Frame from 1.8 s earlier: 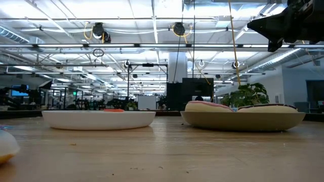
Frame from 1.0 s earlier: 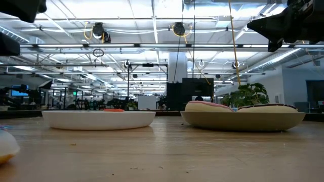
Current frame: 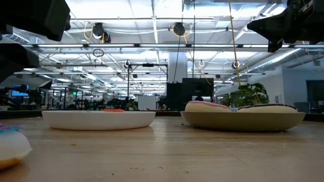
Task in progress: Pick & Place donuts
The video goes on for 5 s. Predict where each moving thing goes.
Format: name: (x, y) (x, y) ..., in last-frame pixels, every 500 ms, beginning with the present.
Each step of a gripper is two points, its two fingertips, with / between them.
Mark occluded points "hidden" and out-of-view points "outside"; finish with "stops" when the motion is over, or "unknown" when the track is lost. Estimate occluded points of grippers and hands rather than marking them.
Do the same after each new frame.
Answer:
white donut with pink sprinkles: hidden hidden hidden hidden (93, 66) (99, 89) (102, 112) (101, 114) (102, 108) (102, 103) (102, 103)
robot's left gripper: outside outside (6, 0)/outside outside (85, 54)/(85, 54) (112, 88)/(112, 88) (104, 122)/(104, 122) (108, 117)/(105, 120) (109, 102)/(105, 104) (108, 106)/(106, 107) (113, 104)/(101, 108)

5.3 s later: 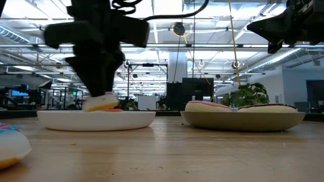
white donut with pink sprinkles: (101, 103) (106, 100) (110, 103) (109, 104) (110, 113) stops
robot's left gripper: (114, 103)/(107, 106) (114, 103)/(111, 104) (113, 101)/(110, 106) (107, 101)/(110, 106) (102, 99)/(106, 105) (106, 91)/(109, 96) (109, 38)/(115, 28) (105, 41)/(105, 30) (103, 33)/(101, 17) (98, 32)/(88, 6) (65, 57)/(20, 16)
robot's right gripper: (253, 29)/(253, 29) (253, 29)/(253, 29) (252, 29)/(252, 29) (226, 32)/(226, 32) (177, 53)/(177, 53) (177, 39)/(177, 39) (234, 3)/(234, 3) (261, 5)/(261, 5) (275, 4)/(275, 4) (278, 6)/(278, 6) (274, 5)/(274, 5)

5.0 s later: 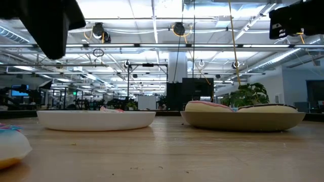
donut with blue icing: (10, 147) (10, 147) (10, 147) (10, 147) (10, 149) (10, 150) (51, 95) (92, 41) (121, 67) (135, 105) (137, 113)
robot's left gripper: (65, 57)/(20, 16) (81, 3)/outside (63, 58)/outside (47, 114)/outside (39, 144)/outside outside (31, 27)/(27, 25) (102, 17)/(102, 16) (132, 67)/(132, 67) (144, 113)/(144, 113) (144, 112)/(144, 113)

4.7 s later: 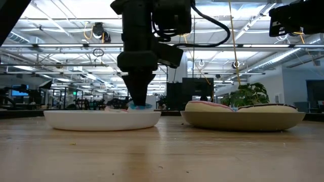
white donut with pink sprinkles: (115, 114) (105, 115) (102, 115) (102, 115) (102, 115) (102, 115) (102, 115) (105, 115) stops
donut with blue icing: (140, 109) (135, 116) stops
robot's left gripper: (143, 112)/(143, 113) (139, 117)/(138, 118) (144, 108)/(141, 112) (129, 98)/(125, 100) (108, 99)/(108, 99) (95, 108)/(95, 108) (102, 112)/(102, 112) (91, 108)/(90, 108) (96, 110)/(96, 110) (93, 87)/(93, 87) (108, 8)/(108, 8)

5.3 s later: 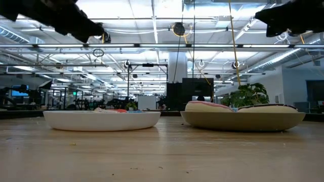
robot's left gripper: (107, 31)/(107, 31) (88, 41)/(88, 41) (88, 54)/(88, 54) (88, 58)/(88, 58) stops
robot's right gripper: (263, 6)/(263, 6) (261, 13)/(261, 13) (255, 34)/(255, 34) (254, 36)/(254, 36) (254, 33)/(254, 33) stops

